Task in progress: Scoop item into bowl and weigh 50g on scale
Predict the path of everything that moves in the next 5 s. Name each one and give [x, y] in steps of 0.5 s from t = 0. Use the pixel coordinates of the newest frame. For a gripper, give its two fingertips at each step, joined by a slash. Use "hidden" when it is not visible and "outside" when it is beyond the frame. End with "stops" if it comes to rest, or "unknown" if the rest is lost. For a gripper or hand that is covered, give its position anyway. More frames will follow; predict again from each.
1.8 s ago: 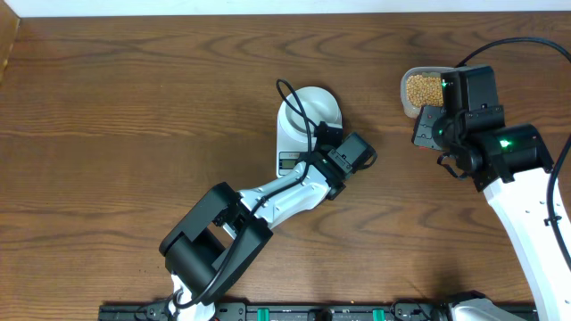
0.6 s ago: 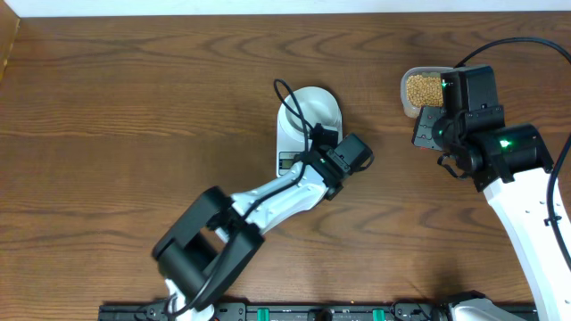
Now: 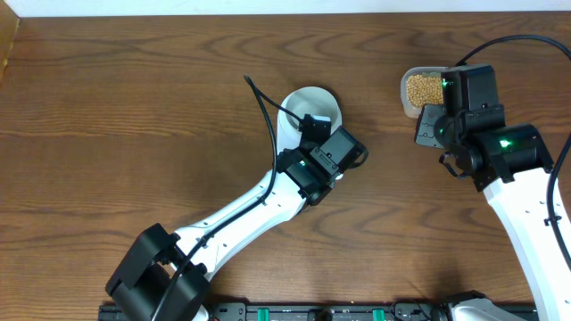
robot's right gripper: [436, 119]/[436, 119] [435, 110]/[435, 110] stops

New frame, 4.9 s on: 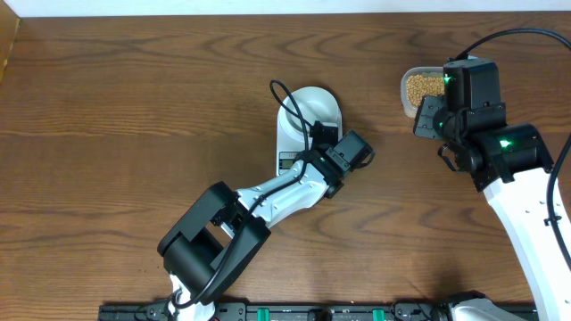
robot's left gripper: [315, 163]/[316, 163] [314, 161]/[315, 161] [311, 162]/[313, 162] [312, 162]/[314, 162] [313, 162]/[314, 162] [313, 162]/[314, 162] [313, 162]/[314, 162] [316, 163]/[317, 163] [306, 150]/[308, 150] [305, 152]/[306, 152] [279, 158]/[281, 158]

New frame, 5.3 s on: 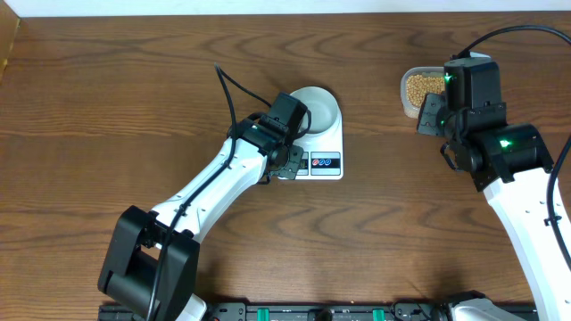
red measuring scoop: hidden hidden hidden hidden hidden [461, 128] [460, 112] [466, 97] [455, 97] [449, 98] [446, 98]
robot's left gripper: [281, 162]/[282, 162] [272, 164]/[299, 177] [264, 151]/[300, 172] [261, 142]/[297, 170] stops
robot's right gripper: [441, 103]/[441, 103] [441, 102]/[441, 102] [442, 104]/[442, 104] [438, 109]/[438, 109] [438, 115]/[438, 115] [464, 108]/[464, 108] [459, 93]/[459, 93] [462, 78]/[462, 78] [449, 82]/[449, 82] [442, 84]/[442, 84] [442, 84]/[442, 84]

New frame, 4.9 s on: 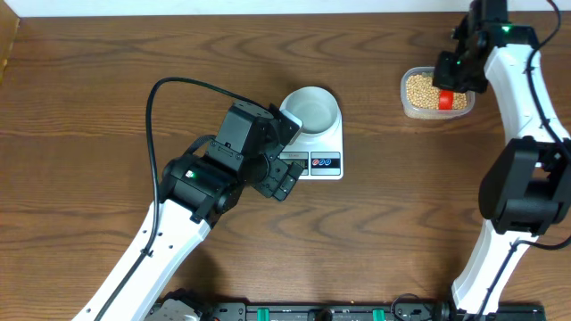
red measuring scoop: [446, 98] [443, 97] [444, 96] [445, 95] [448, 95] [449, 95] [450, 94] [448, 88] [444, 82] [434, 77] [398, 79]
robot's right gripper: [441, 84]/[441, 84] [448, 85]/[448, 85] [453, 86]/[453, 86] [454, 86]/[454, 86] [462, 87]/[462, 87] [465, 88]/[465, 88] [467, 87]/[467, 87] [469, 85]/[469, 85] [466, 80]/[466, 80] [462, 70]/[462, 70] [429, 67]/[429, 67]

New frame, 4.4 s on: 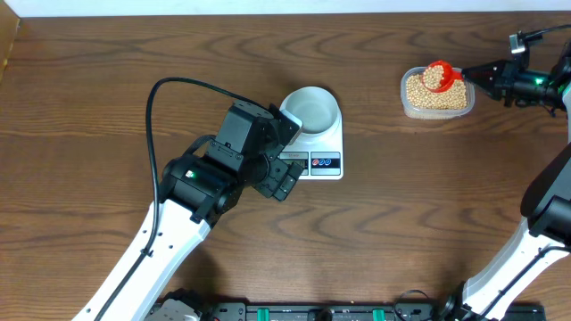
red measuring scoop: [441, 77] [405, 78] [369, 80] [333, 82] [324, 89] [321, 95] [319, 100] stops
robot's right gripper: [463, 72]/[463, 72] [437, 67]/[437, 67] [388, 67]/[388, 67] [351, 74]/[351, 74] [337, 80]/[337, 80] [335, 85]/[335, 85] [334, 89]/[334, 89] [324, 95]/[324, 95] [325, 94]/[325, 94] [325, 92]/[325, 92] [319, 96]/[319, 96]

